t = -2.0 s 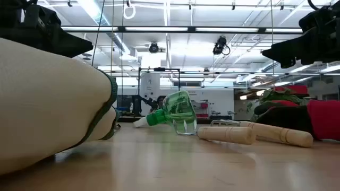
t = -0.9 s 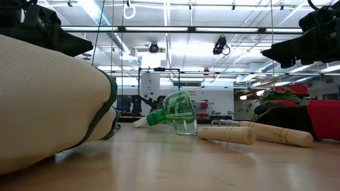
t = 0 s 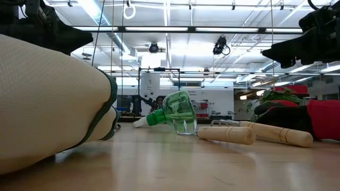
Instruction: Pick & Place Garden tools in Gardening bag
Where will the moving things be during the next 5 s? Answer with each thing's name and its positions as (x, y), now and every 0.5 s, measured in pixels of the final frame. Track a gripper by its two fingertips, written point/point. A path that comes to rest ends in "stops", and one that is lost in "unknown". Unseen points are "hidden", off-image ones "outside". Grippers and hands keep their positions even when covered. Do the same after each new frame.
beige and green gardening bag: (40, 103) (40, 103) (40, 103) (40, 103) (40, 103) (40, 103) (42, 101) (39, 100) (32, 103) (37, 98) (53, 93)
robot's left gripper: (92, 41)/(91, 37) (86, 30)/(84, 26) (70, 53)/(61, 42) (14, 60)/outside outside outside outside outside outside outside (9, 46)/(9, 46)

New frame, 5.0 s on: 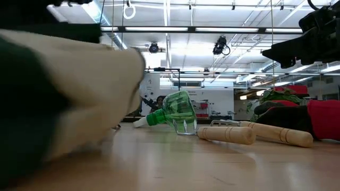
beige and green gardening bag: (53, 93) (104, 82) (104, 81) (98, 82) (119, 49) (145, 53) (163, 63) (179, 73) (195, 83) (192, 83) (181, 95)
robot's left gripper: (9, 46)/(9, 46) (83, 36)/(83, 36) (84, 31)/(84, 31) (69, 30)/(69, 30) (102, 5)/(101, 5) (135, 21)/(135, 21) (157, 32)/(157, 32) (175, 56)/(175, 56) (181, 58)/(181, 58) (174, 63)/(174, 63) (164, 73)/(164, 73)
robot's right gripper: (272, 49)/(263, 54) (272, 49)/(263, 54) (272, 50)/(263, 53) (271, 38)/(263, 42) (271, 39)/(263, 43) (271, 39)/(263, 43) (271, 39)/(263, 43) (272, 38)/(263, 42) (272, 38)/(263, 42) (272, 40)/(263, 45) (272, 37)/(263, 42)

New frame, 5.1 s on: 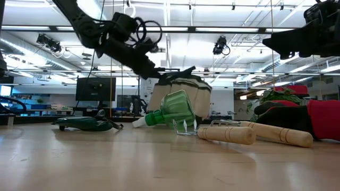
beige and green gardening bag: (179, 98) (175, 100) (180, 100) (181, 100) (183, 100) (184, 100) (184, 100) (186, 100) (187, 100) stops
robot's left gripper: (161, 78)/(161, 78) (155, 88)/(155, 88) (158, 86)/(158, 86) (158, 86)/(158, 86) (159, 86)/(159, 86) (159, 86)/(159, 86) stops
robot's right gripper: (271, 38)/(263, 43) (264, 44)/(260, 50) (251, 44)/(250, 51) (213, 44)/(218, 47) (199, 56)/(206, 56) (196, 65)/(203, 64) (199, 72)/(205, 72) (201, 80)/(206, 79) (196, 84)/(200, 84) (200, 86)/(200, 86) (203, 87)/(203, 87)

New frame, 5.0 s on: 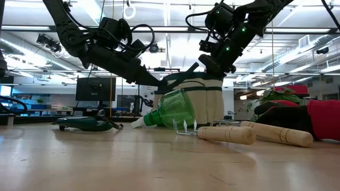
robot's left gripper: (161, 85)/(161, 85) (162, 86)/(162, 86) (163, 84)/(163, 84) (163, 85)/(163, 85) (163, 82)/(164, 82) (162, 79)/(164, 79) (165, 71)/(167, 70) (161, 55)/(163, 52) (150, 54)/(152, 51) stops
robot's right gripper: (203, 87)/(203, 87) (208, 88)/(208, 88) (211, 90)/(211, 90) (204, 88)/(206, 88) (202, 87)/(206, 87) (200, 79)/(205, 80) (200, 71)/(205, 72) (201, 54)/(204, 57) (227, 50)/(228, 57) (277, 43)/(278, 56) (318, 65)/(322, 76)

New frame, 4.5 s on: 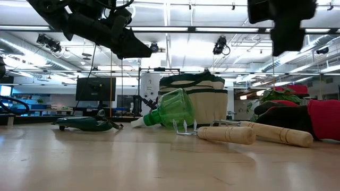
red and black gardening gloves: (304, 120) (304, 120) (304, 120) (304, 121) (304, 121) (303, 121) (300, 115) (266, 77) (217, 32) (214, 32) (212, 33)
robot's right gripper: (277, 43)/(278, 56) (318, 65)/(322, 76) (327, 91)/(331, 97) (319, 97)/(325, 102) (328, 137)/(331, 136) (327, 140)/(328, 140) (308, 112)/(308, 112) (272, 64)/(272, 64) (227, 23)/(227, 24) (210, 17)/(211, 17) (212, 24)/(212, 25)

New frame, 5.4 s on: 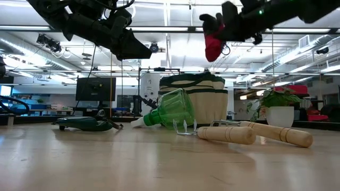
red and black gardening gloves: (213, 36) (211, 48) (206, 56) (205, 56) (205, 56) (205, 56) (205, 57) (205, 57) (206, 58) stops
robot's left gripper: (150, 57)/(151, 53) (150, 56)/(151, 53) (150, 57)/(151, 53) (150, 57)/(151, 53) (156, 44)/(157, 39) (169, 51)/(171, 47) (185, 57)/(189, 53) (189, 51)/(192, 47) (191, 52)/(194, 48) (201, 56)/(204, 52) (203, 56)/(203, 55)
robot's right gripper: (216, 38)/(216, 38) (212, 49)/(213, 49) (208, 60)/(208, 60) (207, 61)/(207, 61) (207, 62)/(207, 62) (206, 62)/(207, 62) (207, 63)/(207, 63) (207, 64)/(207, 64) stops

